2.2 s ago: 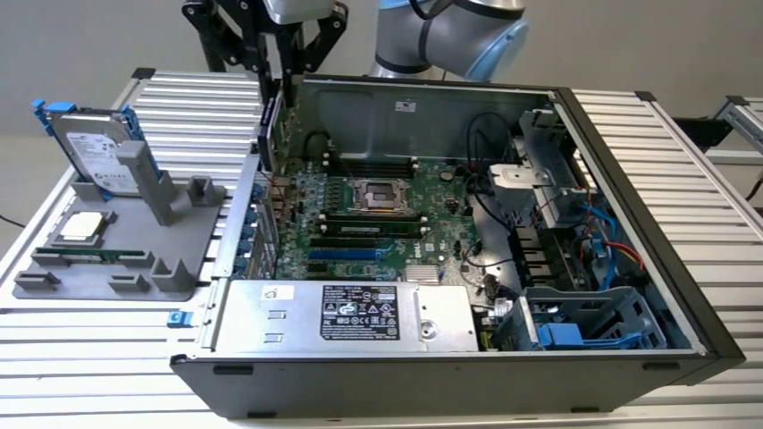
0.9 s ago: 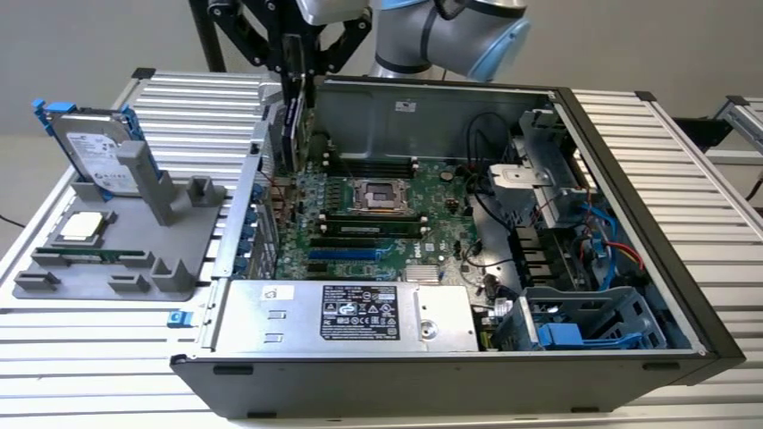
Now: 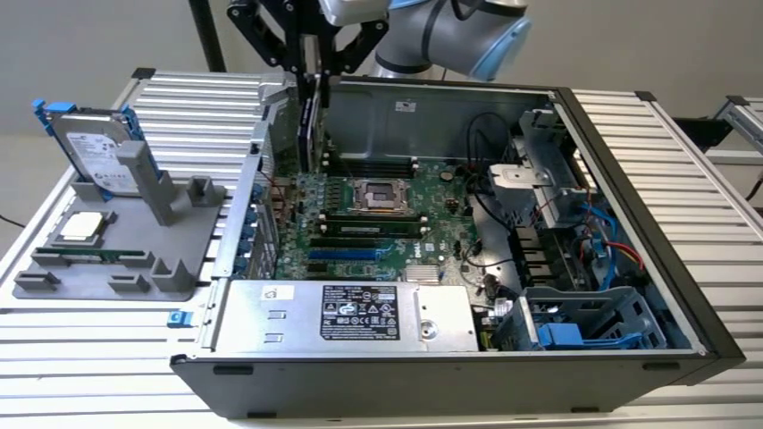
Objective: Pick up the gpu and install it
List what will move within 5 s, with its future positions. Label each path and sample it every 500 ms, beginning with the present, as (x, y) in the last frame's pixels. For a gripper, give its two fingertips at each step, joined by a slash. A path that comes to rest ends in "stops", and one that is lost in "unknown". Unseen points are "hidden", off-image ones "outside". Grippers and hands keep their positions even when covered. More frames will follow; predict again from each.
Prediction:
graphics card: (309, 114) (317, 114) (323, 115) (331, 115) (338, 116) (344, 116) (351, 116) (357, 116) (361, 116) (365, 116) (367, 116)
gripper: (316, 102)/(316, 102) (322, 102)/(322, 102) (328, 102)/(328, 102) (335, 103)/(335, 103) (341, 103)/(341, 103) (347, 103)/(347, 103) (353, 103)/(353, 103) (360, 103)/(360, 103) (364, 103)/(364, 103) stops

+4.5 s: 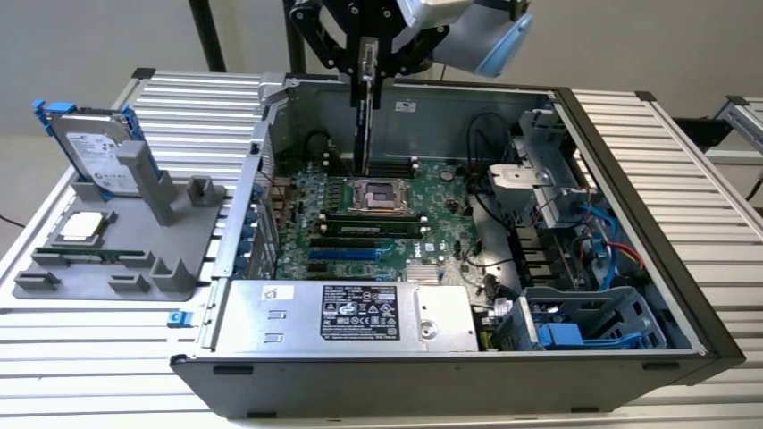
graphics card: (365, 116) (367, 116) (369, 116) (371, 116) (376, 116) (383, 116) (390, 116) stops
gripper: (365, 103)/(365, 103) (369, 104)/(369, 104) (369, 104)/(369, 104) (371, 105)/(371, 105) (377, 105)/(377, 105) (384, 105)/(384, 105) (390, 106)/(390, 106) stops

